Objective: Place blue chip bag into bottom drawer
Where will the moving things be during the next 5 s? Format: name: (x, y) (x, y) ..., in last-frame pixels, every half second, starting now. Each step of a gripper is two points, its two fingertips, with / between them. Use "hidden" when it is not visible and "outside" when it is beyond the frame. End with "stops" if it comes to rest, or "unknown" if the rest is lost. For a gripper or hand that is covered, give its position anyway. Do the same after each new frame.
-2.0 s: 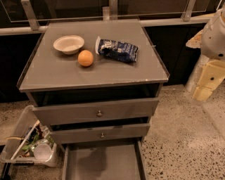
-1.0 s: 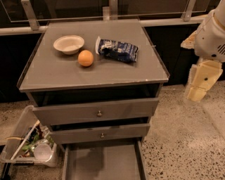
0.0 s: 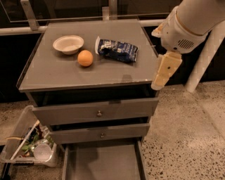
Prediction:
robot gripper: (156, 87)/(152, 34) (151, 81)/(149, 31) (144, 76)/(144, 28) (138, 72)/(143, 28) (136, 71)/(143, 31) (134, 70)/(142, 34) (133, 68)/(141, 33) (128, 66)/(136, 32) (126, 64)/(134, 31) (125, 62)/(134, 33) (123, 61)/(131, 36)

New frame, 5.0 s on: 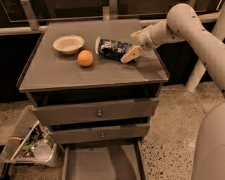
blue chip bag: (117, 50) (116, 48) (116, 46) (116, 47) (116, 49) (116, 49) (118, 49) (126, 53) (134, 61) (132, 82) (130, 104)
robot gripper: (123, 61)/(131, 36) (123, 55)/(127, 41) (124, 52)/(126, 43) (125, 51)/(127, 43) (125, 51)/(128, 44) (126, 52)/(129, 44) (130, 52)/(133, 44) (139, 56)/(142, 49) (147, 66)/(151, 58) (145, 88)/(149, 80) (143, 109)/(146, 101)

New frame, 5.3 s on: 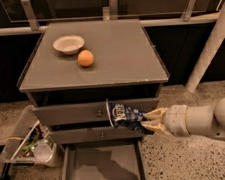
blue chip bag: (129, 118) (127, 119) (123, 123) (123, 131) (122, 139) (122, 144) (120, 145) (118, 146) (117, 148) (116, 152) (115, 153)
robot gripper: (141, 123)/(145, 115) (140, 124)/(143, 117) (135, 128)/(139, 120) (134, 136)/(137, 129) (132, 144)/(135, 138) (131, 149)/(133, 143) (130, 150)/(132, 144) (127, 151)/(129, 146) (125, 153)/(127, 148) (123, 157)/(125, 152) (121, 158)/(123, 153)

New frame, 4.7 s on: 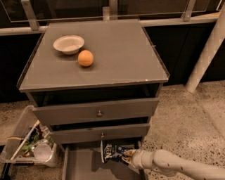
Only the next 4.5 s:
blue chip bag: (116, 153) (114, 153) (113, 153) (112, 154) (112, 156) stops
robot gripper: (122, 158)/(124, 153) (121, 157)/(122, 152) (119, 157)/(120, 152) (118, 158)/(120, 153) (118, 160)/(120, 156) (117, 162)/(119, 157) (117, 162)/(118, 157) (116, 164)/(119, 156) (116, 167)/(119, 154) (115, 168)/(119, 153)

